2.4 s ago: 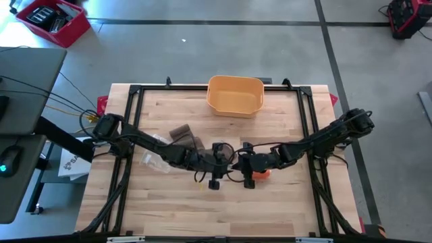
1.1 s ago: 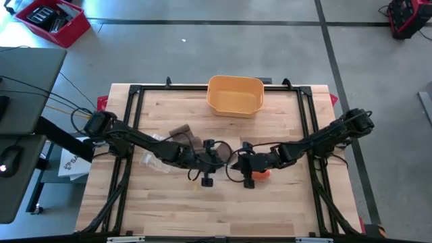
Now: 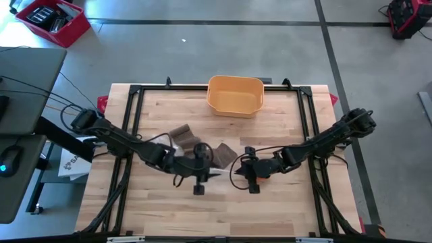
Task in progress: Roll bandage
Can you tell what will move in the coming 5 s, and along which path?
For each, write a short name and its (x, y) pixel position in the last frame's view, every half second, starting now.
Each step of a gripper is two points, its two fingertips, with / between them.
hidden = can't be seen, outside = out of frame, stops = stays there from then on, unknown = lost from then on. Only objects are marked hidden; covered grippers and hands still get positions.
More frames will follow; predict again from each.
robot's left gripper: (221, 167)/(221, 173) (225, 168)/(225, 173) (217, 169)/(217, 171) (214, 168)/(214, 171) (219, 167)/(219, 176) (218, 168)/(218, 171) (216, 167)/(216, 169) (218, 167)/(218, 174) (220, 168)/(220, 173) (217, 169)/(217, 169) (212, 166)/(212, 168)

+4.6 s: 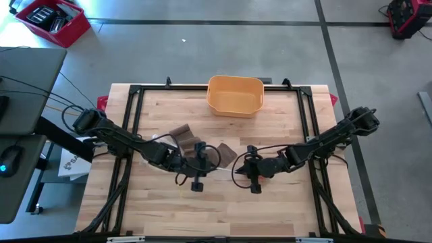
clear plastic bag: (222, 169) (221, 171) (222, 172) (225, 172) (225, 172) (226, 172) (226, 171) (226, 170) (227, 167) (229, 165) (223, 160)
robot's left gripper: (216, 167)/(216, 168) (211, 166)/(211, 167) (213, 163)/(213, 170) (221, 170)/(221, 174) (222, 169)/(222, 173) (220, 170)/(220, 173) (217, 170)/(217, 170) (217, 169)/(217, 169) (220, 166)/(220, 166) (220, 160)/(220, 160) (222, 159)/(222, 159)
robot's right gripper: (236, 173)/(236, 173) (236, 173)/(236, 173) (236, 171)/(236, 171) (240, 169)/(240, 169) (240, 169)/(240, 169) (240, 169)/(240, 169) (240, 169)/(240, 169) (239, 169)/(239, 169) (239, 172)/(239, 172) (243, 175)/(241, 166) (230, 175)/(228, 166)

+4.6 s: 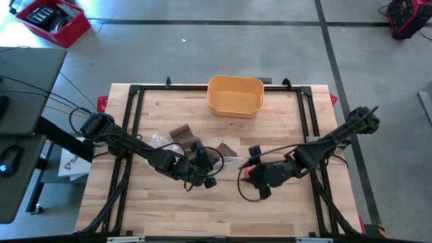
clear plastic bag: (229, 164) (222, 159) (217, 156) (217, 157) (220, 157) (224, 158) (220, 162) (218, 163) (219, 163) (220, 158) (220, 152)
robot's left gripper: (219, 158)/(219, 158) (222, 159)/(222, 159) (215, 157)/(215, 157) (215, 160)/(215, 160) (215, 157)/(215, 157) (216, 159)/(216, 159) (217, 161)/(217, 161) (220, 161)/(220, 161) (217, 155)/(217, 155) (214, 157)/(214, 157) (212, 142)/(212, 142)
robot's right gripper: (241, 178)/(238, 169) (228, 172)/(225, 163) (224, 175)/(223, 166) (223, 168)/(221, 159) (228, 174)/(225, 165) (234, 168)/(234, 159) (225, 172)/(223, 164) (228, 172)/(226, 164) (231, 187)/(228, 178) (232, 176)/(231, 167) (261, 168)/(262, 160)

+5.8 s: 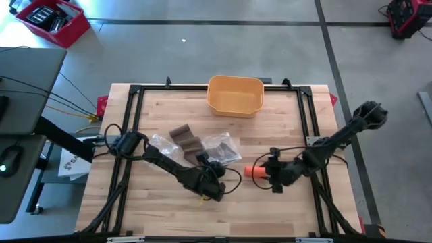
robot's left gripper: (220, 162)/(220, 162) (224, 165)/(224, 165) (226, 168)/(226, 168) (223, 160)/(226, 164) (222, 151)/(227, 158) (218, 146)/(223, 152) (209, 148)/(213, 152) (210, 150)/(213, 153) (211, 159)/(211, 159) (217, 158)/(217, 158) (215, 157)/(215, 157)
robot's right gripper: (259, 176)/(259, 167) (237, 165)/(235, 156) (228, 160)/(227, 155) (228, 150)/(228, 150) (229, 149)/(229, 149) (225, 150)/(225, 150) (225, 150)/(225, 150) (224, 155)/(224, 150) (237, 165)/(234, 158) (238, 166)/(237, 159) (236, 169)/(233, 162)

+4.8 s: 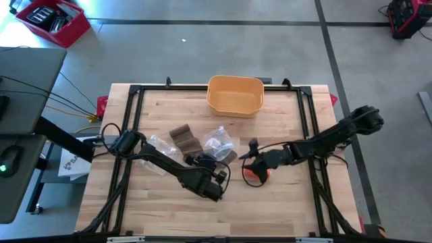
robot's right gripper: (241, 166)/(239, 159) (230, 164)/(228, 157) (229, 162)/(227, 156) (233, 166)/(229, 159) (237, 166)/(234, 158) (271, 178)/(267, 170) (266, 177)/(263, 168) (269, 174)/(266, 160) (279, 175)/(278, 162) (273, 176)/(273, 164) (269, 175)/(268, 162)

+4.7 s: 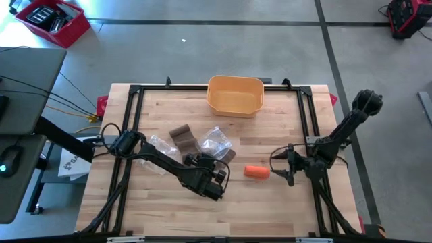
clear plastic bag: (214, 144) (215, 141) (217, 140) (222, 145) (225, 156) (225, 162) (224, 164) (228, 162) (231, 163) (235, 165) (242, 169)
orange bandage roll: (257, 172) (257, 172) (257, 172) (255, 176) (252, 185) (250, 181) (247, 169) (246, 169) (241, 167) (237, 166) (238, 173)
robot's left gripper: (211, 158)/(211, 158) (212, 156)/(212, 156) (215, 152)/(215, 152) (221, 155)/(221, 155) (220, 172)/(220, 172) (229, 176)/(229, 176) (233, 173)/(233, 173) (240, 173)/(240, 173) (243, 174)/(243, 174) (247, 176)/(247, 176) (243, 180)/(243, 180)
robot's right gripper: (270, 171)/(271, 159) (267, 173)/(267, 160) (265, 178)/(263, 165) (263, 178)/(262, 171) (260, 184)/(260, 183) (258, 183)/(258, 182) (256, 168)/(257, 167) (257, 174)/(257, 173) (250, 167)/(250, 166) (243, 171)/(243, 168) (249, 176)/(249, 168)

